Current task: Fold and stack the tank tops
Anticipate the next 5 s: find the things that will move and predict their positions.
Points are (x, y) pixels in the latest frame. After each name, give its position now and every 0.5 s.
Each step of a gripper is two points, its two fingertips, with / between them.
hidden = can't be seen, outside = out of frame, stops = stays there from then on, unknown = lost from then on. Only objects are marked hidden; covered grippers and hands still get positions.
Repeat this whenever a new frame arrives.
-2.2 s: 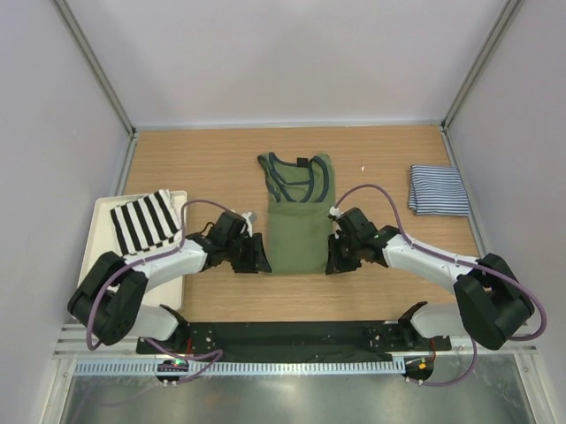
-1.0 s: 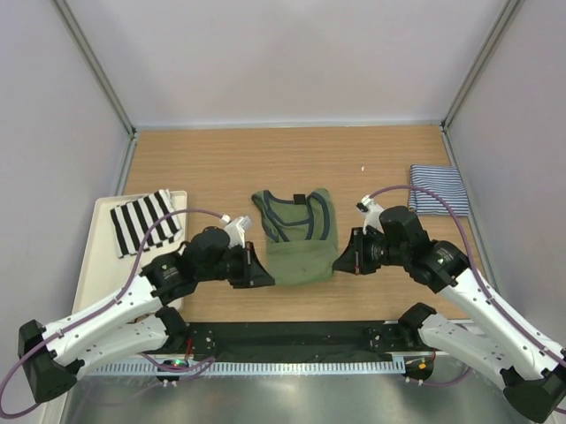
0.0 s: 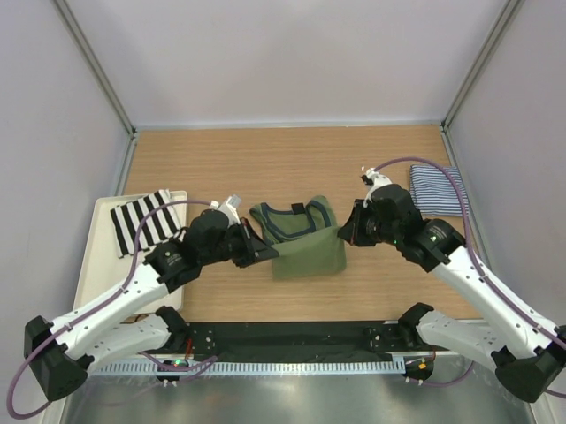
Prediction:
robot's left gripper: (278, 254)/(278, 253) (267, 226)/(267, 226) (267, 209)/(267, 209) (265, 211)/(272, 204) (266, 201)/(281, 192) (276, 209)/(284, 203) (276, 201)/(286, 193) (286, 233)/(291, 230) (284, 260)/(289, 258) (261, 243)/(284, 236) (259, 230)/(284, 225)
robot's right gripper: (340, 233)/(340, 233) (328, 201)/(328, 201) (324, 191)/(324, 191) (318, 196)/(324, 197) (321, 192)/(329, 193) (307, 241)/(307, 241) (313, 246)/(313, 247) (305, 197)/(305, 198) (309, 202)/(310, 202) (321, 188)/(334, 195) (332, 214)/(349, 219)

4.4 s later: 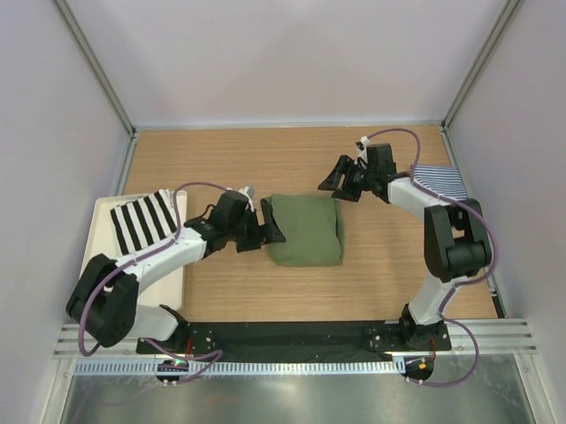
green tank top: (304, 230) (304, 230) (302, 226) (305, 218) stops
blue and white striped tank top: (439, 190) (439, 190) (439, 190) (439, 190) (439, 190) (439, 190) (433, 192) (415, 197) (393, 200) (379, 205) (364, 202)
robot's left gripper: (261, 245)/(284, 239) (259, 230)/(284, 225) (273, 219)/(276, 217) (277, 208)/(285, 202) (256, 209)/(277, 198) (250, 223)/(273, 214) stops
robot's right gripper: (320, 188)/(332, 195) (332, 213)/(350, 218) (324, 215)/(329, 217) (342, 176)/(355, 182) (396, 179)/(419, 182) (406, 194)/(426, 192) (420, 194)/(420, 194) (397, 196)/(397, 196) (373, 207)/(373, 207) (361, 205)/(361, 205) (353, 197)/(353, 197)

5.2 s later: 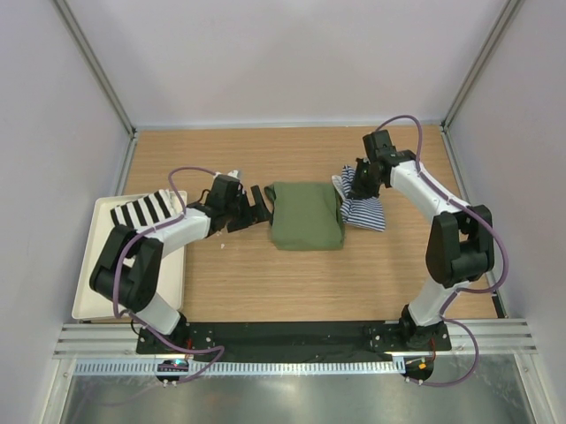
blue and white striped tank top: (360, 201) (339, 197) (318, 199) (311, 204) (310, 203) (310, 203) (310, 203) (308, 206) (305, 213) stops
robot's left gripper: (249, 225)/(272, 217) (250, 226)/(272, 219) (252, 228)/(274, 221) (245, 227)/(266, 218) (271, 214)/(290, 208) (285, 211)/(298, 206) (292, 207)/(292, 207) (290, 205)/(290, 205) (287, 210)/(288, 210) (264, 216)/(283, 211) (248, 215)/(269, 208)
robot's right gripper: (350, 197)/(350, 197) (335, 192)/(335, 192) (301, 201)/(301, 201) (282, 202)/(302, 204) (332, 214)/(353, 218) (327, 209)/(341, 213) (331, 214)/(331, 214) (328, 215)/(328, 215) (321, 235)/(327, 236) (330, 228)/(346, 233) (327, 222)/(341, 231)

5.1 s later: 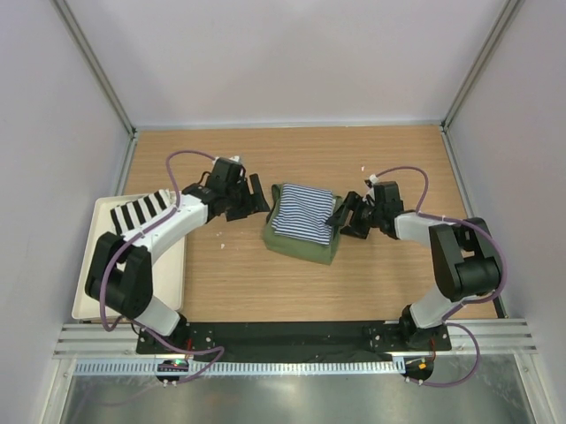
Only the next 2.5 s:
green tank top: (303, 224) (306, 222) (370, 221) (402, 225) stops
blue and white striped tank top: (304, 214) (305, 212) (372, 211) (407, 216) stops
robot's left gripper: (248, 215)/(269, 208) (248, 217)/(268, 211) (247, 223)/(267, 216) (244, 225)/(263, 219) (221, 231)/(241, 228) (198, 236)/(224, 231)
robot's right gripper: (327, 222)/(340, 231) (347, 222)/(347, 222) (431, 219)/(438, 242) (425, 188)/(444, 210) (340, 209)/(366, 213) (339, 230)/(363, 232)

